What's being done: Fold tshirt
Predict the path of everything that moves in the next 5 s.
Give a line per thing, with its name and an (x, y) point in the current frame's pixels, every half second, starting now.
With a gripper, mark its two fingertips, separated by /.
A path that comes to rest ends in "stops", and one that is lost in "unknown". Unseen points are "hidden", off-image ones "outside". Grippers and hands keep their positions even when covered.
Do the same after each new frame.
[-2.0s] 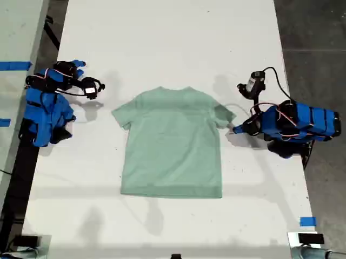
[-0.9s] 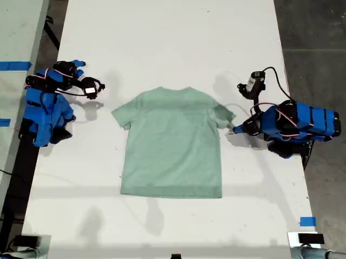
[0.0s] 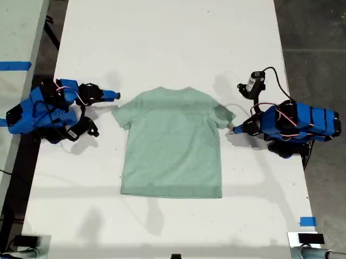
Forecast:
light green t-shirt: (173, 141) (173, 141) (173, 141) (173, 141) (173, 141) (173, 141) (173, 141) (173, 141) (181, 139) stops
robot's left gripper: (113, 99)/(116, 97) (115, 125)/(115, 125) (114, 129)/(114, 129) (113, 124)/(113, 124) (109, 108)/(109, 108) (110, 104)/(112, 103) (113, 106)/(116, 105) (114, 107)/(118, 106) stops
robot's right gripper: (236, 130)/(236, 130) (236, 130)/(236, 130) (236, 130)/(236, 130) (242, 124)/(242, 124) (243, 109)/(241, 109) (241, 110)/(230, 117) (234, 110)/(223, 117) (236, 107)/(225, 111) (236, 110)/(233, 111) (232, 108)/(231, 109) (221, 100)/(220, 100)

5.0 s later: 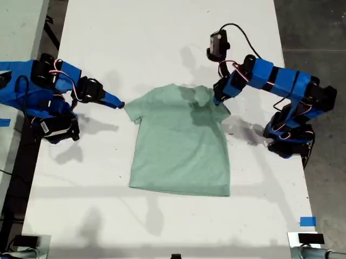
light green t-shirt: (181, 139) (176, 143) (176, 143) (176, 144) (176, 144) (176, 144) (174, 143) (169, 140) (166, 139) (168, 140) (170, 142)
robot's left gripper: (117, 106)/(119, 106) (116, 107)/(119, 106) (117, 107)/(120, 107) (122, 106)/(129, 105) (116, 97)/(126, 97) (118, 102)/(128, 103) (125, 105)/(131, 106) (121, 97)/(122, 97) (140, 86)/(141, 86) (167, 90)/(168, 90) (177, 96)/(187, 100)
robot's right gripper: (218, 99)/(217, 100) (186, 116)/(185, 116) (181, 119)/(170, 126) (212, 107)/(201, 113) (224, 110)/(211, 116) (223, 110)/(210, 116) (227, 109)/(214, 116) (231, 110)/(219, 117) (231, 111)/(218, 117) (230, 113)/(217, 119) (229, 114)/(217, 120)

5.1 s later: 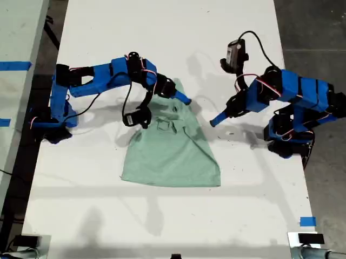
light green t-shirt: (170, 142) (170, 142) (170, 142) (170, 142) (170, 142) (170, 140) (166, 140) (162, 140) stops
robot's left gripper: (177, 95)/(188, 100) (162, 100)/(172, 105) (148, 128)/(157, 132) (133, 142)/(141, 144) (132, 144)/(139, 146) (132, 145)/(138, 147) (131, 147)/(138, 149) (131, 147)/(138, 149) (131, 147)/(137, 149) (130, 148)/(136, 151) (116, 154)/(124, 157)
robot's right gripper: (230, 114)/(217, 121) (234, 129)/(222, 138) (229, 154)/(217, 164) (225, 168)/(214, 179) (220, 169)/(213, 177) (216, 169)/(215, 169) (201, 172)/(201, 173) (178, 176)/(177, 177) (162, 174)/(149, 185) (164, 161)/(156, 168) (195, 166)/(194, 168)

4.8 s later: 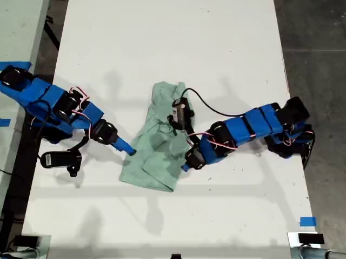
robot's left gripper: (123, 151)/(131, 154) (112, 165)/(122, 167) (118, 176)/(129, 177) (116, 174)/(124, 175) (110, 169)/(111, 169) (134, 178)/(135, 179) (164, 188)/(175, 191) (152, 171)/(165, 177) (132, 180)/(139, 181) (133, 185)/(141, 183) (143, 194)/(151, 193)
robot's right gripper: (186, 165)/(184, 167) (199, 166)/(198, 167) (200, 166)/(198, 167) (201, 168)/(199, 169) (201, 168)/(200, 169) (202, 169)/(201, 171) (204, 171)/(202, 172) (203, 172)/(200, 175) (194, 179)/(185, 187) (194, 180)/(180, 188) (191, 182)/(177, 189)

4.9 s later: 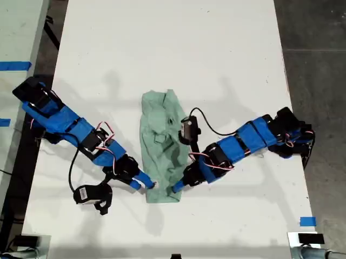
light green t-shirt: (164, 145) (164, 145) (164, 145) (164, 145) (163, 145) (162, 143) (161, 142) (159, 140) (159, 137) stops
robot's left gripper: (141, 192)/(149, 191) (149, 196)/(157, 196) (147, 196)/(156, 195) (146, 195)/(155, 195) (146, 195)/(147, 195) (147, 205)/(147, 205) (140, 194)/(141, 194) (139, 149)/(140, 149) (147, 129)/(150, 127) (139, 109)/(151, 100) (128, 101)/(137, 92)
robot's right gripper: (191, 182)/(177, 189) (190, 184)/(177, 191) (185, 187)/(172, 194) (182, 187)/(170, 195) (179, 187)/(178, 187) (179, 200)/(178, 201) (174, 186)/(173, 187) (168, 150)/(167, 150) (170, 123)/(169, 123) (187, 102)/(170, 105) (221, 91)/(210, 91)

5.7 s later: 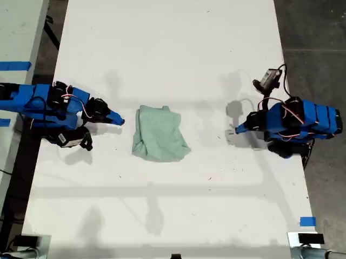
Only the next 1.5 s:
robot's left gripper: (121, 123)/(121, 123) (115, 121)/(115, 121) (112, 134)/(116, 132) (112, 135)/(116, 133)

